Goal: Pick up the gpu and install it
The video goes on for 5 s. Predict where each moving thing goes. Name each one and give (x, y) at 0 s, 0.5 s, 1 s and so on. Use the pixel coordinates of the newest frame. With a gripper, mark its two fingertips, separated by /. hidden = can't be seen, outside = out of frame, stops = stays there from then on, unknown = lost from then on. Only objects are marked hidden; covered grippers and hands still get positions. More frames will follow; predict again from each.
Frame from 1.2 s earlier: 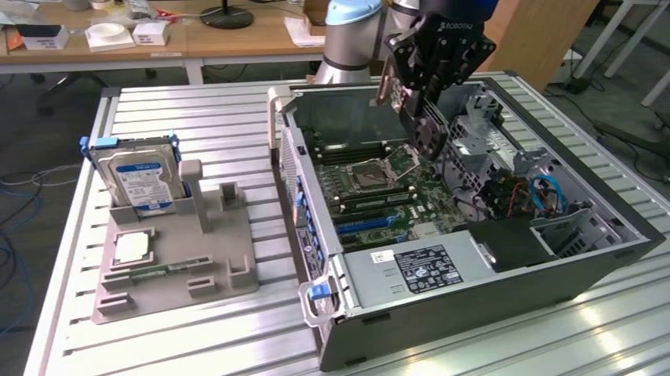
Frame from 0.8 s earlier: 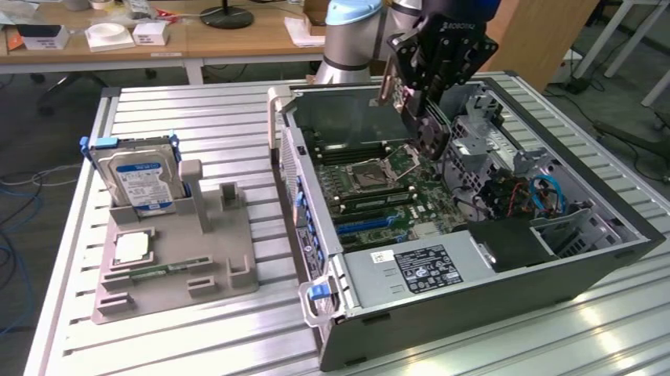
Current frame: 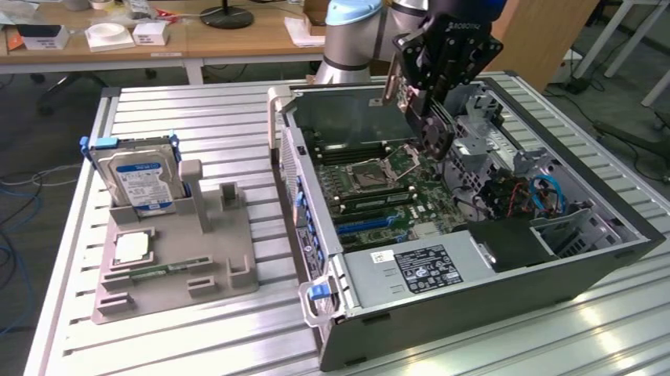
graphics card: (421, 112) (424, 112) (427, 112) (430, 111) (432, 110) (435, 110) (438, 109) (440, 109) (443, 108) stops
gripper: (429, 114)/(419, 115) (432, 114)/(421, 115) (435, 114)/(424, 115) (438, 113)/(428, 115) (441, 113)/(430, 114) (443, 113)/(433, 114) (446, 113)/(436, 114) (450, 113)/(439, 114) (452, 113)/(442, 114) (456, 112)/(446, 113) (458, 112)/(448, 113)

